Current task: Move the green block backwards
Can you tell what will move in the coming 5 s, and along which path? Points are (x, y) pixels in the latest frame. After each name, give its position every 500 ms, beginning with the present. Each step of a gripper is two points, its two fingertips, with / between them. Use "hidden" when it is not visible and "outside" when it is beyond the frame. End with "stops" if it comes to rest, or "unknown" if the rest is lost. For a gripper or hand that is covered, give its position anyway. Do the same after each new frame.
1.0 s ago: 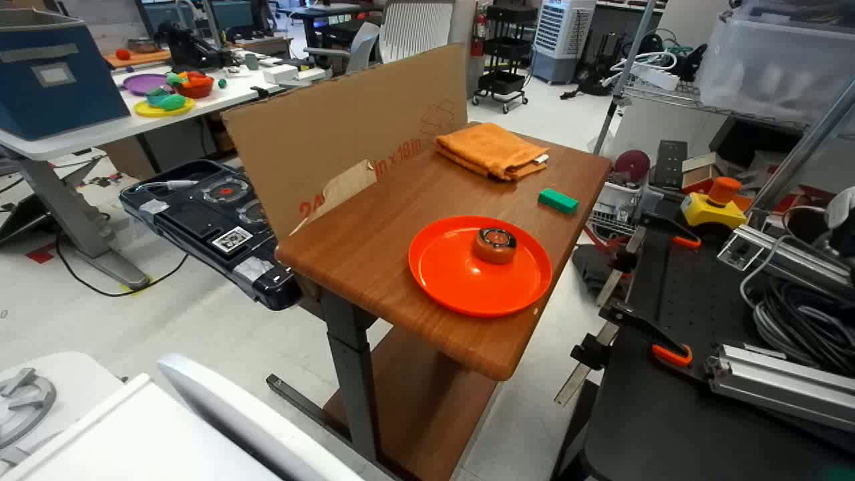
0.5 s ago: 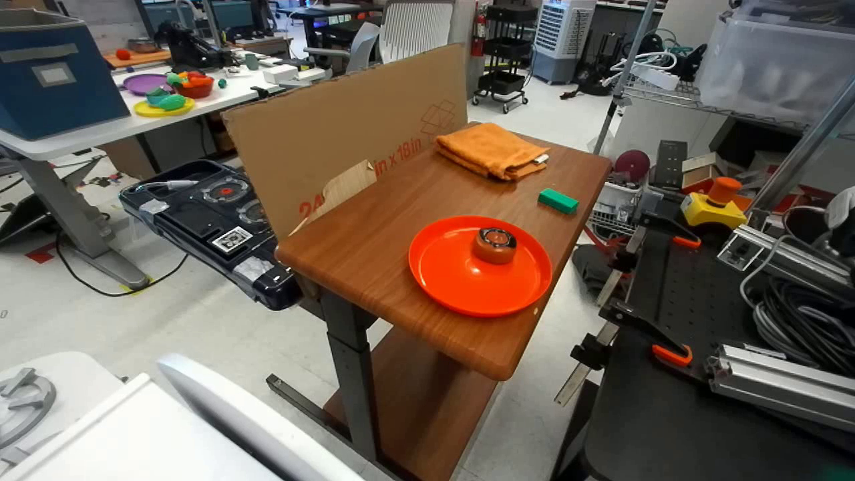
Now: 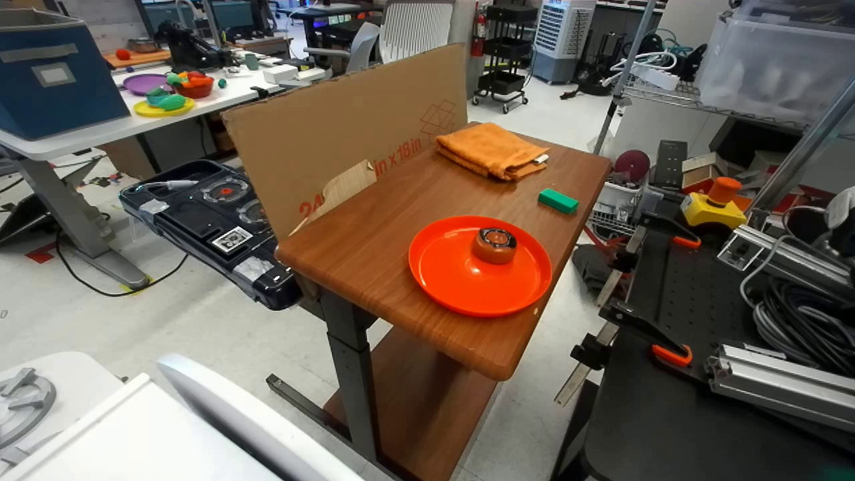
green block: (557, 200) (557, 200) (557, 200) (557, 200) (557, 200) (558, 200) (555, 199) (532, 182) (485, 147) (453, 155) (442, 182)
gripper: outside outside (682, 57)/(674, 71) (616, 137)/(596, 158) (579, 165)/(556, 186) (567, 185)/(544, 207) (558, 197)/(547, 209) (533, 180)/(522, 189) (482, 134)/(469, 142) (452, 153)/(439, 161) (439, 176)/(424, 188)

